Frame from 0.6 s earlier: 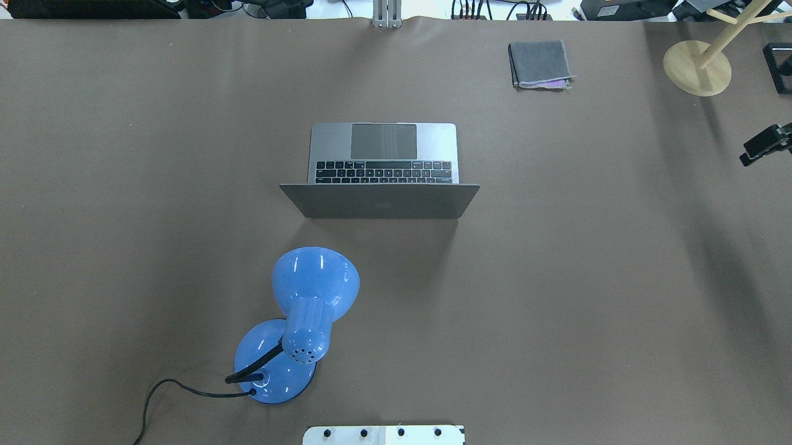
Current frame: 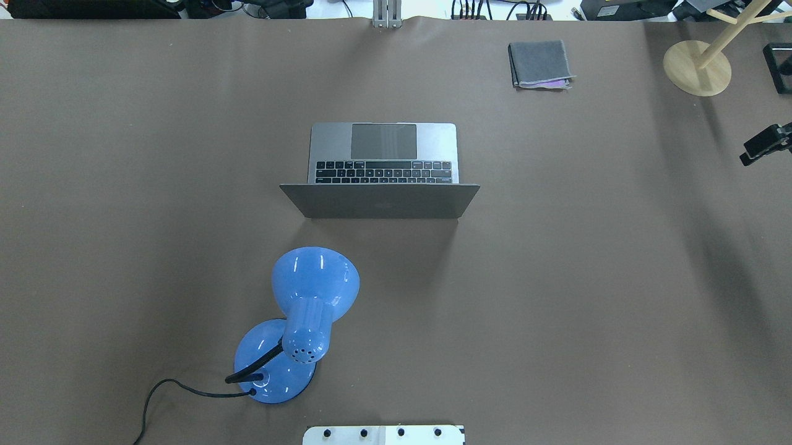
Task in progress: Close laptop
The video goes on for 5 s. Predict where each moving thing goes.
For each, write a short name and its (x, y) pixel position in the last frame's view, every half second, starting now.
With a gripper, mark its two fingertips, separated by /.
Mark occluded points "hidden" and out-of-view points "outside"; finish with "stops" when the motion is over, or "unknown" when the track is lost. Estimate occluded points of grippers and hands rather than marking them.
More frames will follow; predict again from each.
robot's left gripper: outside outside outside outside outside (134, 235)/(147, 230) (250, 241)/(250, 241) (282, 234)/(282, 234) (301, 230)/(301, 230) (304, 220)/(304, 220) (301, 199)/(301, 199)
robot's right gripper: (744, 161)/(788, 151) (745, 160)/(789, 150) (745, 158)/(789, 148) (714, 145)/(761, 142) (640, 173)/(672, 175) (565, 226)/(567, 226) (507, 249)/(507, 249) (492, 245)/(492, 245) (478, 235)/(478, 235) (464, 218)/(464, 218) (456, 182)/(456, 182)

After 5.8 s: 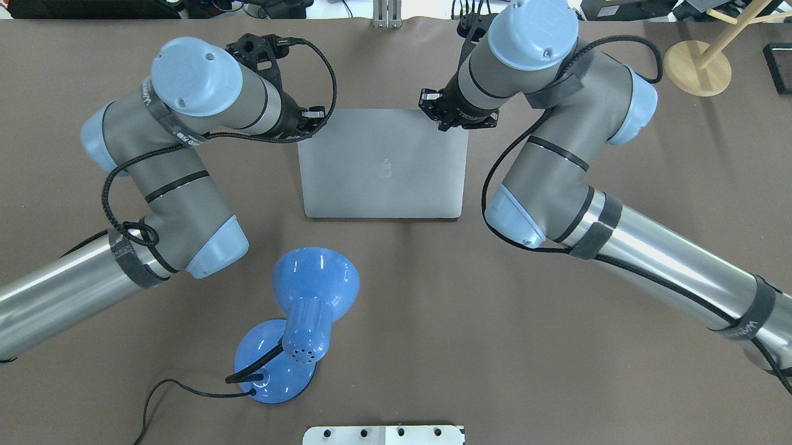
robot's left gripper: (308, 133)/(308, 133) (311, 131)/(311, 131) (315, 132)/(315, 132) (317, 136)/(317, 136) (303, 130)/(303, 130) (179, 114)/(179, 114) outside outside outside outside outside
robot's right gripper: (443, 126)/(443, 126) (435, 122)/(435, 122) (437, 133)/(437, 133) (438, 139)/(438, 139) (467, 119)/(467, 119) (593, 98)/(593, 98) (739, 116)/(739, 116) outside outside outside outside

